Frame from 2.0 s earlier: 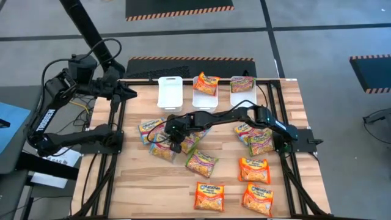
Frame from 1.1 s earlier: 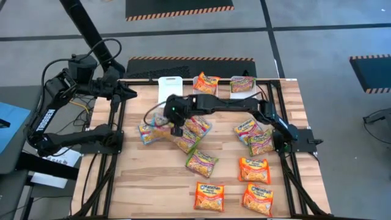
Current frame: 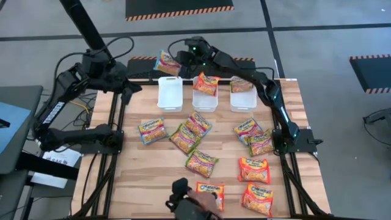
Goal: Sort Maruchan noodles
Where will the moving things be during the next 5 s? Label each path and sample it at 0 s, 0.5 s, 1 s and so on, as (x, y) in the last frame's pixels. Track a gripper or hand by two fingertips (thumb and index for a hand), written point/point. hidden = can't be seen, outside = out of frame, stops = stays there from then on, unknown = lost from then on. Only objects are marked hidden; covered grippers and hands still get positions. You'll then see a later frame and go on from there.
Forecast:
blue ramen packet: (168, 64) (169, 71) (170, 76) (172, 80) (172, 80) (171, 83) stops
human hand: (193, 202)/(188, 191) (192, 201)/(186, 191) (192, 201)/(186, 191) (192, 202)/(186, 192) (192, 201)/(186, 189) (195, 203)/(189, 188) (206, 206)/(202, 189) (224, 210)/(221, 194) outside outside outside
robot's left gripper: (141, 87)/(142, 88) (148, 78)/(149, 79) (148, 78)/(149, 79) (148, 79)/(149, 80) (148, 80)/(149, 81) (147, 81)/(148, 82) (146, 84)/(147, 85) (146, 84)/(147, 85) (147, 86)/(148, 87) (148, 94)/(148, 96) (145, 98)/(145, 100)
robot's right gripper: (175, 59)/(175, 59) (173, 66)/(173, 66) (175, 72)/(175, 72) (175, 76)/(175, 75) (176, 76)/(175, 73) (177, 71)/(177, 66) (185, 56)/(186, 51) (203, 50)/(206, 45) (219, 59)/(223, 54) (223, 97)/(226, 92) (221, 132)/(225, 127)

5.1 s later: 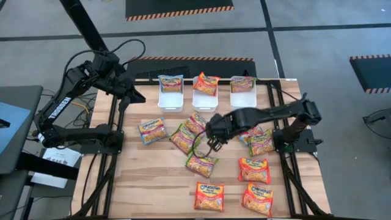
green ramen packet: (185, 139) (185, 139) (185, 139) (185, 139) (185, 139) (184, 139) (184, 140) (183, 141) (181, 141) (188, 129) (204, 114)
robot's right gripper: (218, 137)/(222, 133) (193, 140)/(195, 138) (188, 121)/(192, 119) (190, 124)/(193, 119) (186, 134)/(189, 129) (189, 134)/(192, 130) (191, 137)/(195, 133) (187, 143)/(190, 140) (187, 140)/(187, 140) (192, 127)/(192, 127) (207, 107)/(207, 107)

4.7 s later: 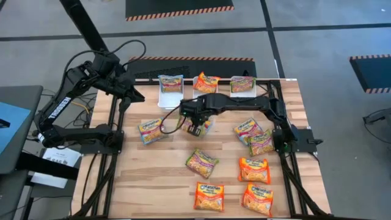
green ramen packet: (192, 123) (212, 108) (233, 93) (242, 88) (243, 90) (242, 90) (241, 95) stops
robot's left gripper: (144, 98)/(144, 99) (144, 97)/(144, 98) (145, 93)/(145, 95) (147, 87)/(148, 88) (147, 85)/(148, 86) (147, 85)/(148, 86) (147, 84)/(148, 86) (146, 83)/(147, 84) (143, 84)/(146, 88) (147, 98)/(151, 102) (151, 113)/(154, 115)
robot's right gripper: (195, 119)/(195, 119) (216, 99)/(216, 99) (240, 79)/(240, 79) (250, 82)/(250, 82) (246, 84)/(246, 83) (243, 83)/(244, 81) (244, 86)/(246, 82) (245, 83)/(248, 79) stops

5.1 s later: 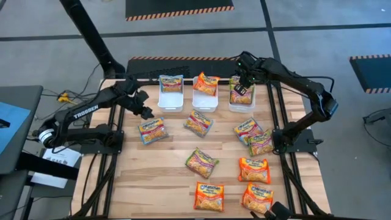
blue ramen packet: (153, 131) (153, 131) (153, 131) (152, 131) (152, 131) (155, 130) (163, 124) (168, 111) (169, 86) (170, 86) (172, 90)
robot's left gripper: (151, 114)/(154, 116) (145, 122)/(149, 123) (142, 122)/(147, 123) (143, 126)/(148, 127) (143, 130)/(146, 130) (149, 129)/(149, 129) (160, 117)/(160, 117) (164, 109)/(164, 109) (160, 85)/(160, 85) (164, 84)/(164, 84) (168, 85)/(168, 85)

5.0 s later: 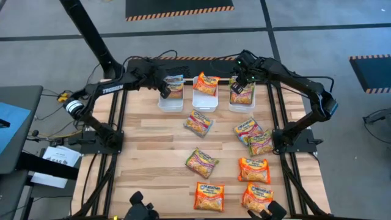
orange ramen packet: (254, 170) (254, 170) (254, 170) (254, 170) (254, 170) (254, 170) (254, 171) (255, 171) (255, 171) (244, 159) (229, 144)
robot's left gripper: (168, 85)/(168, 85) (168, 86)/(169, 87) (165, 74)/(168, 77) (170, 73)/(172, 75) (171, 84)/(173, 87) (169, 97)/(171, 101) (162, 108)/(163, 112) (156, 114)/(157, 118) (156, 113)/(157, 116) stops
robot's right gripper: (238, 81)/(241, 77) (238, 81)/(241, 77) (238, 81)/(241, 78) (239, 99)/(242, 96) (247, 128)/(250, 124) (255, 155)/(259, 147) (254, 166)/(257, 158) (252, 169)/(256, 162) (253, 167)/(254, 166) (245, 164)/(245, 164) (232, 146)/(232, 146)

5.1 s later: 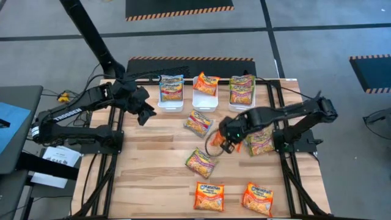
orange ramen packet: (226, 141) (220, 111) (215, 81) (209, 52) (205, 72) (204, 84) (205, 86) (204, 89) (204, 94) stops
human hand: outside outside outside (247, 218)/(248, 212) (234, 218)/(236, 212) (228, 219)/(231, 214) (228, 219)/(231, 214) (228, 219)/(233, 212) (229, 218)/(233, 211) outside (221, 219)/(225, 214)
robot's left gripper: (154, 109)/(156, 113) (153, 100)/(156, 104) (155, 85)/(158, 89) (153, 77)/(157, 81) (152, 76)/(156, 80) (152, 76)/(156, 80) stops
robot's right gripper: (229, 140)/(229, 139) (216, 97)/(216, 96) (212, 63)/(212, 62) (215, 51)/(215, 51) (206, 67)/(206, 67) (204, 81)/(204, 81) (208, 84)/(208, 83) (208, 85)/(210, 82) (200, 91)/(202, 86) (201, 106)/(202, 103) (205, 99)/(207, 96)

